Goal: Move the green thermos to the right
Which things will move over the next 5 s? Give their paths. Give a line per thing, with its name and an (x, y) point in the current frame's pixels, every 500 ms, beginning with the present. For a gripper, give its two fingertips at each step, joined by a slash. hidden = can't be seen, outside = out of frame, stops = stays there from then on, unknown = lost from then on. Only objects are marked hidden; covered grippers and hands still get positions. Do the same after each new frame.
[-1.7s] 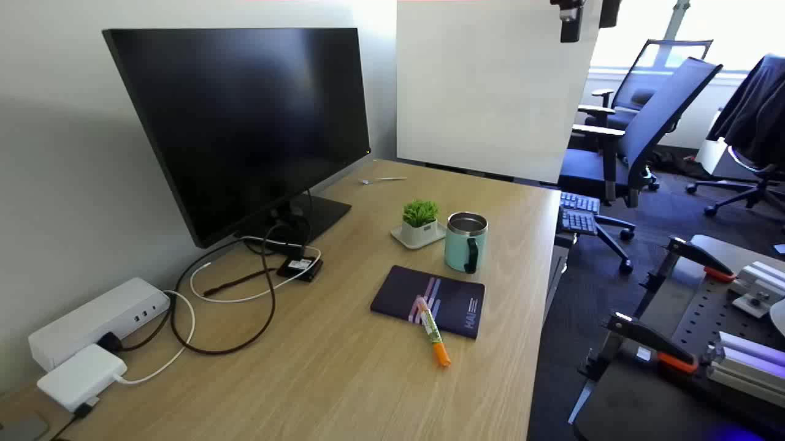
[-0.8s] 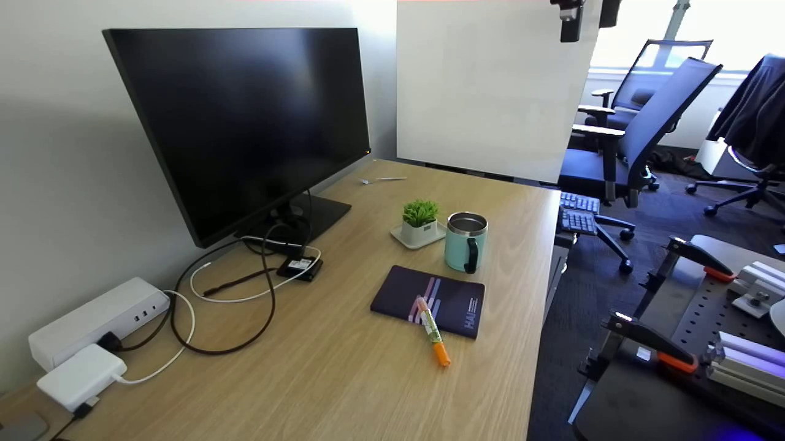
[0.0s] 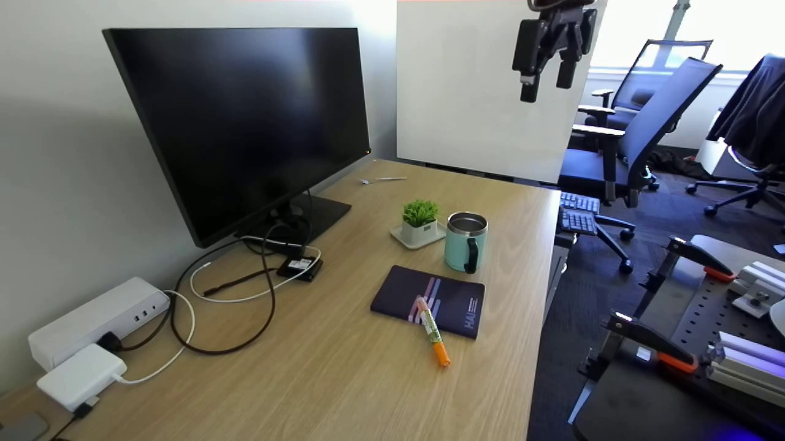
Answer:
mint green thermos mug: (465, 243) (465, 243) (465, 243) (465, 243) (465, 243) (465, 243) (465, 243) (465, 243) (465, 243) (463, 243) (463, 209)
gripper: (560, 85)/(529, 99) (538, 131)/(508, 145) (529, 167)/(500, 181) (522, 179)/(489, 192) (508, 194)/(476, 206) (508, 198)/(475, 209) (507, 214)/(473, 224) (508, 230)/(473, 238) (502, 240)/(476, 246) (485, 242)/(478, 244) (480, 208)/(476, 208)

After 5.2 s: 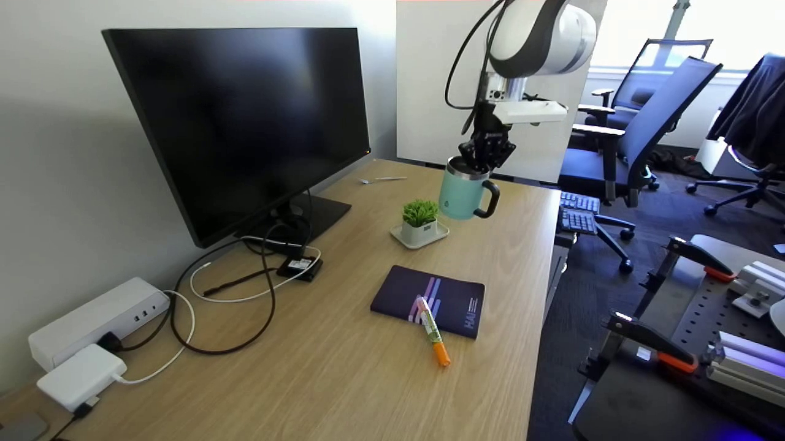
mint green thermos mug: (465, 189) (482, 169) (499, 150) (511, 163) (512, 178) (508, 191) (506, 202) stops
gripper: (481, 186)/(478, 186) (495, 152)/(493, 152) (506, 140)/(505, 141) (519, 148)/(518, 149) (519, 181)/(518, 182) (515, 188)/(513, 189) (510, 193)/(510, 195) (516, 195)/(515, 196) (518, 198)/(517, 199) (519, 192)/(512, 199) (521, 140)/(506, 150)

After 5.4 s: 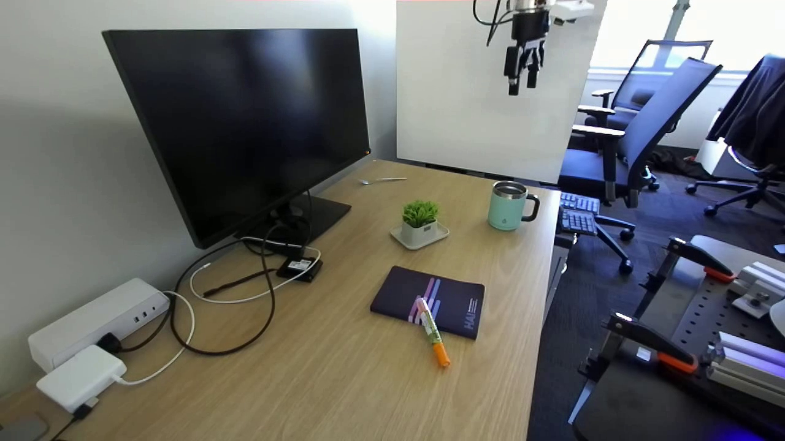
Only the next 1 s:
gripper: (530, 87)/(515, 95) (534, 62)/(518, 68) (534, 65)/(518, 71)

